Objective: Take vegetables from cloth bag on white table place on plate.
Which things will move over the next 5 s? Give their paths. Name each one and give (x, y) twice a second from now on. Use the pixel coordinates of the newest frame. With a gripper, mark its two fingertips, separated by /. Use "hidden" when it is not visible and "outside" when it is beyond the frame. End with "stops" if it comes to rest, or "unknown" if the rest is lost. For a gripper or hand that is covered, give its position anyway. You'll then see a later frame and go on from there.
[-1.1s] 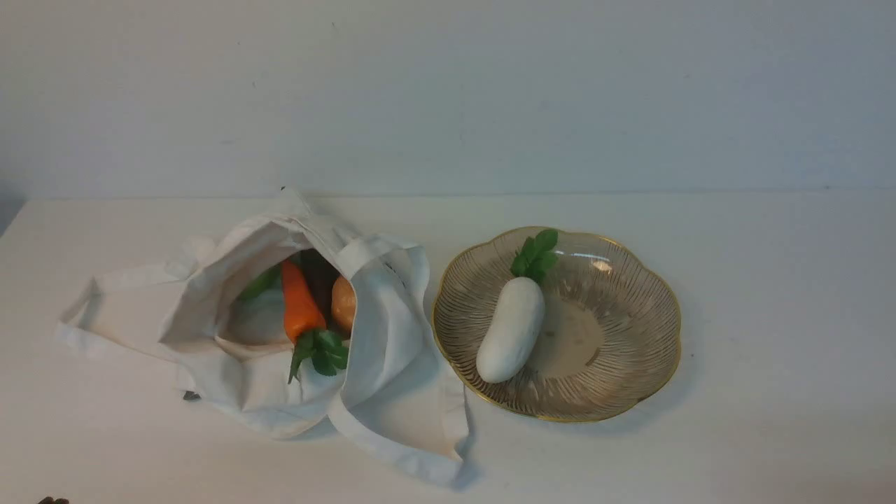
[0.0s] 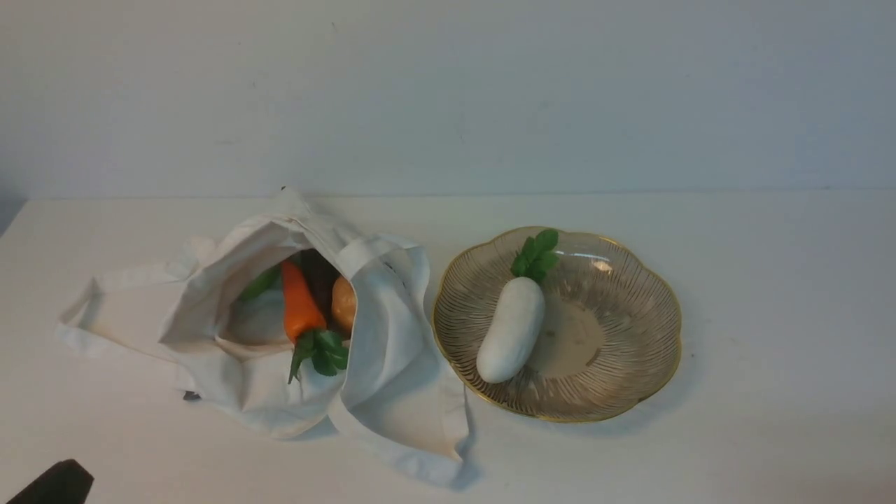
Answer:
orange carrot with green leaves: (307, 318) (307, 318) (307, 318) (307, 318) (307, 318) (293, 325) (373, 350) (453, 376) (528, 383) (575, 332) (571, 344)
robot's left gripper: (79, 481)/(79, 481) outside (179, 345)/(179, 345) (279, 324)/(279, 324) (289, 296)/(329, 298) (280, 319)/(313, 320) (220, 321)/(261, 323) (264, 438)/(308, 451) (537, 365)/(575, 384) (570, 308)/(609, 329) (487, 212)/(509, 228)

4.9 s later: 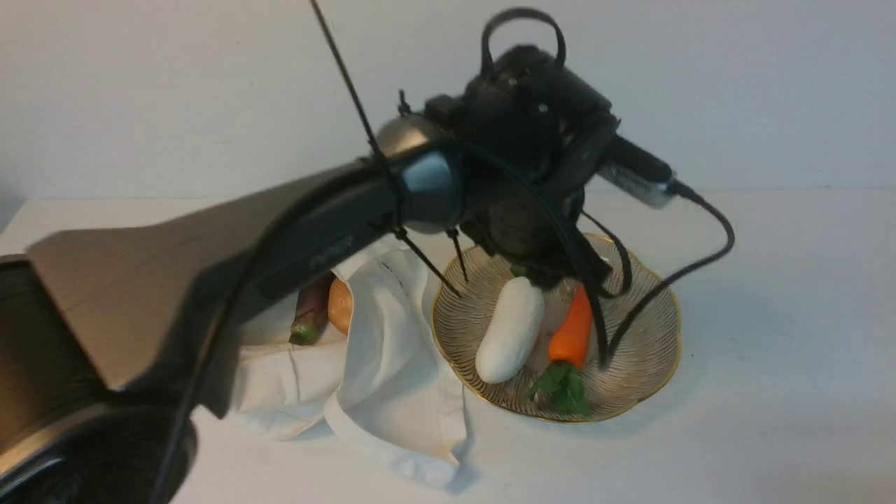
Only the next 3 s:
robot's left gripper: (505, 256)/(545, 283) (350, 12)/(350, 12) (256, 239)/(256, 239) (157, 254)/(157, 254) (40, 426)/(40, 426) outside outside

